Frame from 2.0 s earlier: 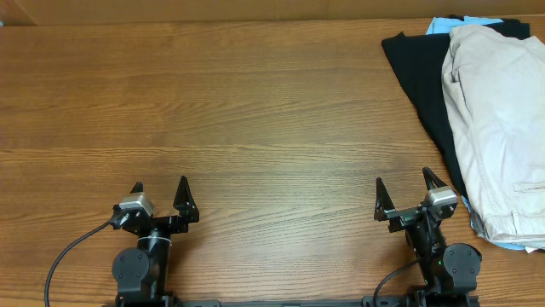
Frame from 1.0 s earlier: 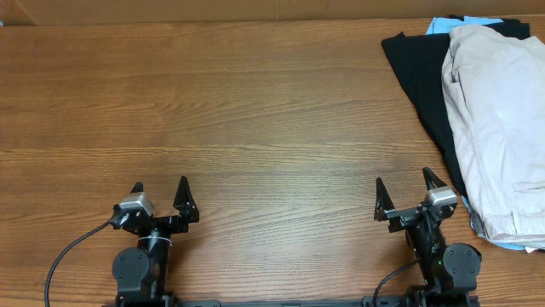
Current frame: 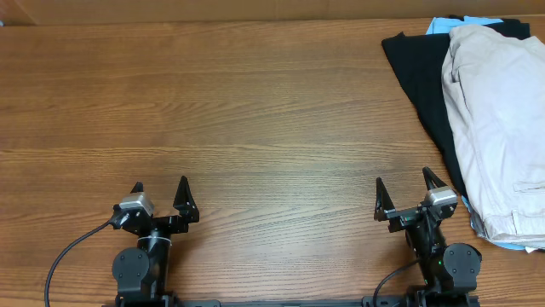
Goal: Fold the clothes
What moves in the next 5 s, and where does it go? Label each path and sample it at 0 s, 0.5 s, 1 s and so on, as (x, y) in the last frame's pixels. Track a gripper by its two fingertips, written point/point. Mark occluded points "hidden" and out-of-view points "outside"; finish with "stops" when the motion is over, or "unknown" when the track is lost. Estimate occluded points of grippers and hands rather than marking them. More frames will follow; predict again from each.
robot's left gripper: (142, 184)/(183, 178) (142, 183)/(183, 177) (152, 170)/(195, 176) (142, 164)/(191, 170) (142, 143)/(187, 137) (159, 130)/(198, 122) (164, 131)/(202, 123) (164, 131)/(202, 123) (164, 131)/(202, 122) (164, 130)/(202, 122) (168, 125)/(197, 119)
robot's right gripper: (378, 179)/(423, 169) (381, 175)/(427, 165) (384, 175)/(435, 158) (394, 160)/(449, 141) (382, 106)/(428, 98) (365, 96)/(401, 96) (519, 105)/outside outside outside outside outside

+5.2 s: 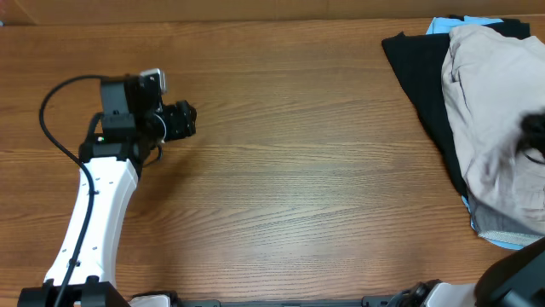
beige shorts: (506, 127) (437, 111) (318, 126) (298, 148) (298, 148) (298, 148) (298, 148) (267, 142) (235, 136) (216, 142) (216, 142)
robot's left gripper: (168, 116)/(194, 111) (119, 87)/(150, 78) (56, 105)/(94, 85) (58, 106)/(99, 85) (127, 89)/(167, 82) (203, 94)/(234, 101) (214, 105)/(234, 111) (219, 108)/(220, 108) (142, 132)/(147, 130) (123, 168)/(142, 156) (125, 99)/(162, 87)
robot's right gripper: (523, 113)/(523, 113) (336, 89)/(337, 89) (214, 176)/(219, 173) (218, 165)/(238, 155) (338, 102)/(366, 109) (343, 101)/(372, 109) (343, 102)/(372, 110) (343, 102)/(372, 110) (342, 105)/(371, 112) (339, 121)/(368, 128) (314, 170)/(341, 169)

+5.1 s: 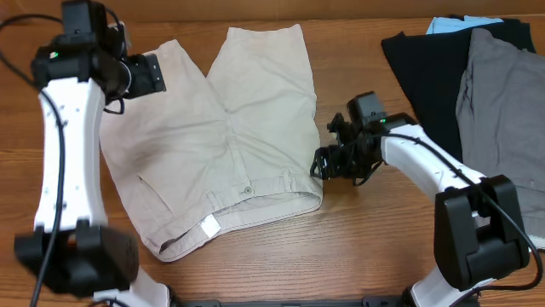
beige shorts: (216, 142) (218, 141) (239, 137) (267, 131) (267, 131) (253, 138) (220, 154) (213, 158) stops
robot's left gripper: (121, 89)/(160, 78) (122, 80)/(164, 70) (122, 73)/(167, 65) (190, 58)/(228, 64) (253, 61)/(282, 76) (232, 76)/(262, 86) (160, 123)/(195, 116) (147, 116)/(184, 106) (112, 54)/(164, 43) (170, 78)/(212, 73) (182, 82)/(222, 78)
robot's right gripper: (312, 176)/(338, 175) (317, 195)/(318, 195) (359, 154)/(359, 154) (366, 121)/(398, 130) (361, 117)/(391, 126) (358, 118)/(389, 126) (345, 119)/(376, 125) (341, 105)/(371, 110) (295, 131)/(322, 126) (287, 143)/(311, 135) (279, 141)/(299, 132)

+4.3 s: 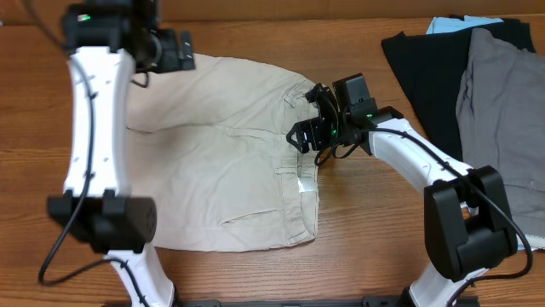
beige shorts: (213, 158) (213, 158) (213, 157) (228, 153) (255, 147) (270, 144) (290, 141) stops
robot's left gripper: (149, 70)/(195, 62) (178, 79)/(218, 75) (190, 92)/(228, 88) (191, 92)/(228, 88) (190, 93)/(227, 90) (184, 94)/(220, 91) (173, 98)/(209, 94) (154, 73)/(197, 69) (188, 48)/(228, 53) (218, 82)/(251, 90) (208, 96)/(241, 101)
robot's right gripper: (289, 140)/(315, 132) (282, 144)/(304, 135) (278, 134)/(293, 127) (303, 119)/(303, 119) (346, 115)/(346, 115) (357, 120)/(357, 120) (382, 120)/(385, 120) (374, 94)/(413, 105) (378, 57)/(421, 70) stops

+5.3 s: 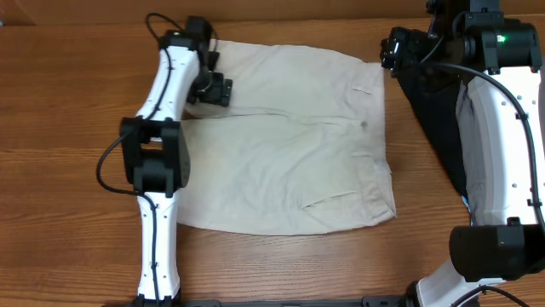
beige shorts: (278, 142) (252, 137) stops
robot's left gripper: (189, 100)/(223, 103) (162, 101)/(197, 102) (129, 69)/(175, 65) (150, 95)/(206, 91) (137, 196)/(178, 163) (145, 240)/(160, 199) (153, 240)/(162, 205) (152, 210)/(152, 210) (153, 210)/(153, 210) (153, 211)/(153, 211) (161, 217)/(161, 216)
robot's right gripper: (380, 57)/(423, 69) (380, 55)/(423, 67) (395, 52)/(443, 66) (435, 102)/(489, 127) (383, 129)/(425, 151) (346, 168)/(384, 182) (344, 172)/(381, 184) (348, 179)/(378, 190) (345, 191)/(367, 203) (350, 196)/(363, 205) (369, 204)/(370, 204)

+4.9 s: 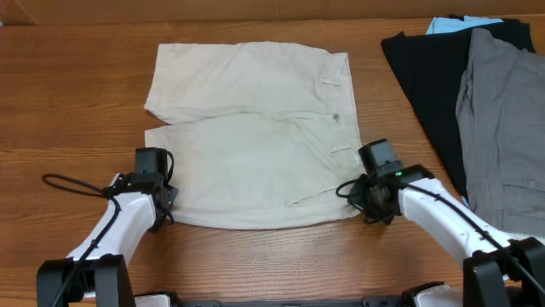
beige shorts: (253, 137) (263, 134) (271, 152) (270, 140) (272, 130) stops
robot's left gripper: (156, 211)/(156, 211) (154, 195)/(154, 195) (140, 198)/(140, 198) (148, 133)/(148, 133) (169, 96)/(169, 96) (166, 98)/(194, 74) (163, 105)/(201, 91) (172, 131)/(209, 125) (180, 130)/(212, 127) (151, 143)/(180, 131) (147, 152)/(169, 138)
robot's right gripper: (362, 205)/(363, 205) (390, 175)/(392, 176) (403, 196)/(404, 197) (388, 145)/(389, 146) (376, 124)/(377, 125) (358, 95)/(389, 115) (357, 107)/(394, 120) (352, 123)/(389, 132) (351, 122)/(388, 131) (350, 119)/(387, 131) (349, 114)/(385, 126)

